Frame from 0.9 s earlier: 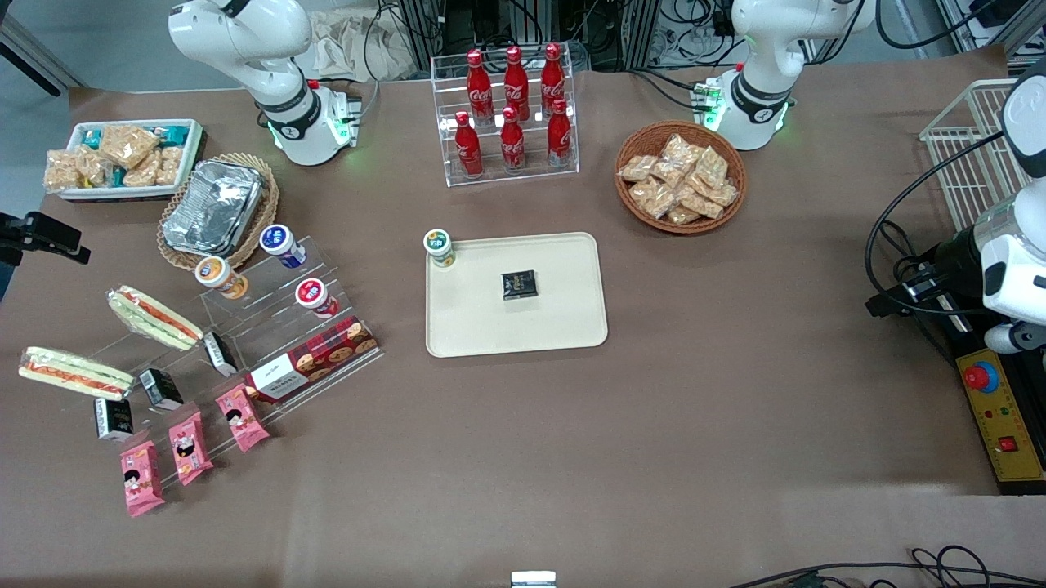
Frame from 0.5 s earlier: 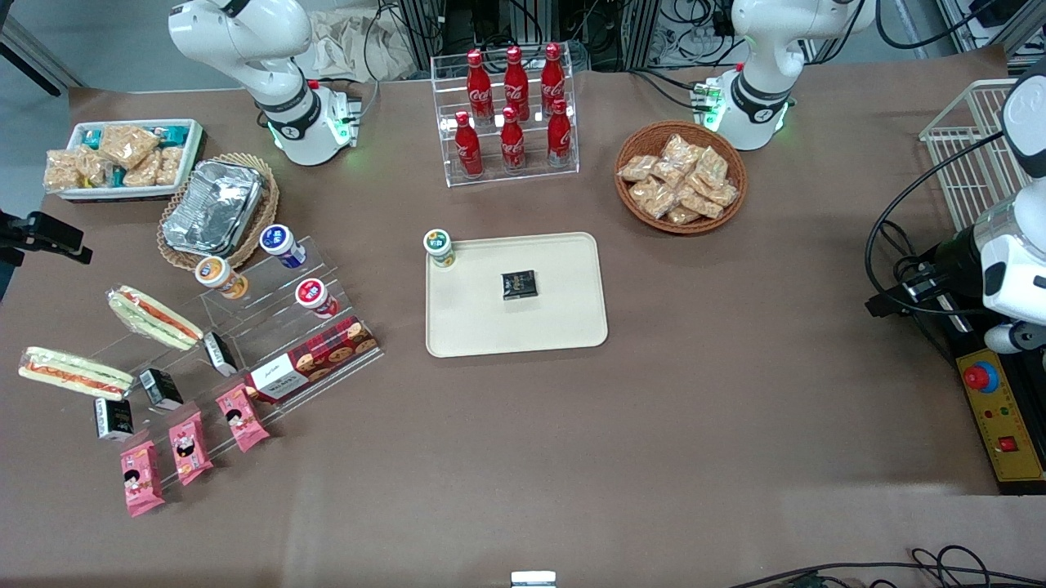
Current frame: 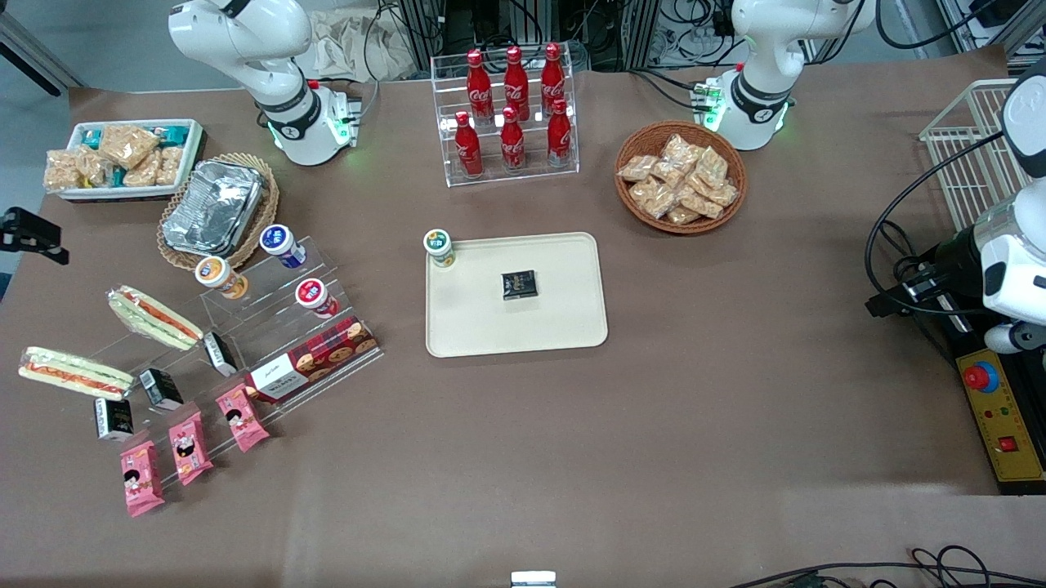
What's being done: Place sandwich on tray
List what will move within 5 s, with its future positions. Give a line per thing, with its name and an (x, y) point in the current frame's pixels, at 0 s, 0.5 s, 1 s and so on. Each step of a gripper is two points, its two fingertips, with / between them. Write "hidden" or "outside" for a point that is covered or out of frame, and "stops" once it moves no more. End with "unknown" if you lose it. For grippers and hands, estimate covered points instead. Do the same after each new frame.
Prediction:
wrapped sandwich: (75, 372) (75, 372) (75, 372) (75, 372) (75, 372) (73, 374) (59, 384) (84, 376) (183, 356) (366, 327) (458, 320)
gripper: outside/(65, 259) outside/(27, 277) outside/(33, 318) (25, 383)/(64, 337) (47, 394)/(80, 348) (57, 394)/(86, 354) (48, 389)/(62, 370) (19, 388)/(30, 375) (173, 356)/(180, 343) (353, 318)/(356, 308) (449, 324)/(450, 315)

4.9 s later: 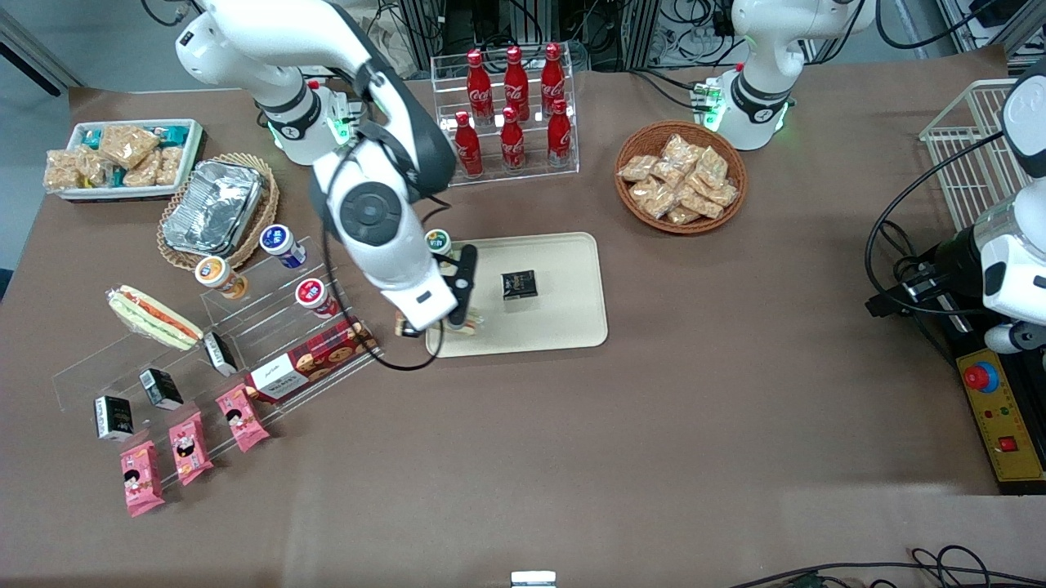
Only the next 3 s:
wrapped sandwich: (448, 319) (482, 324) (512, 329) stops
gripper: (428, 319)/(431, 310) (493, 333)/(494, 324) (507, 334)/(508, 325) (505, 346)/(508, 311) (418, 350)/(437, 304) (223, 335)/(274, 297) (10, 291)/(79, 269)

